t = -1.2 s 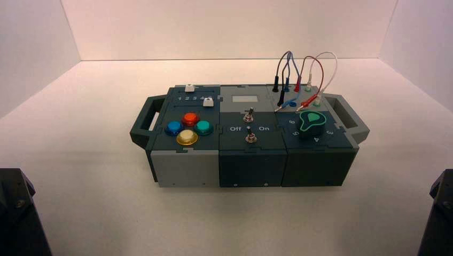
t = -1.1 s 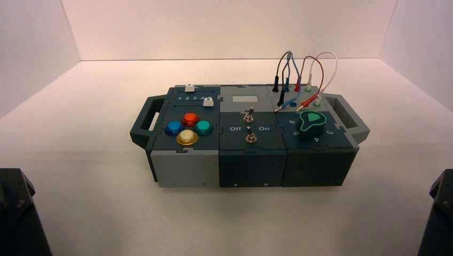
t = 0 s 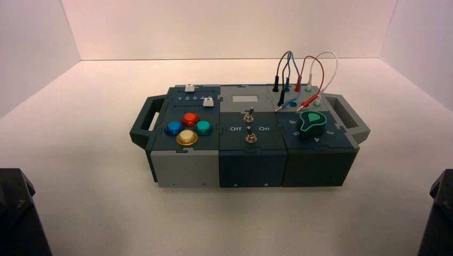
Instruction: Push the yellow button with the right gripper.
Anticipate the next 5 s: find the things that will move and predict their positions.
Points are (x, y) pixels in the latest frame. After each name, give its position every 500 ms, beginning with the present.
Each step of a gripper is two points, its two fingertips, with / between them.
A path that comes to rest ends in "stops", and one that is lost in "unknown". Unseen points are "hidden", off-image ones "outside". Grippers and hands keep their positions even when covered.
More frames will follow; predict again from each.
robot's right gripper: outside outside outside (279, 26)/(298, 26) (256, 63)/(259, 63) (214, 103)/(214, 103) (201, 112)/(201, 112) (197, 122)/(197, 122) (185, 139)/(185, 139) (183, 140)/(183, 140) (194, 123)/(194, 123)

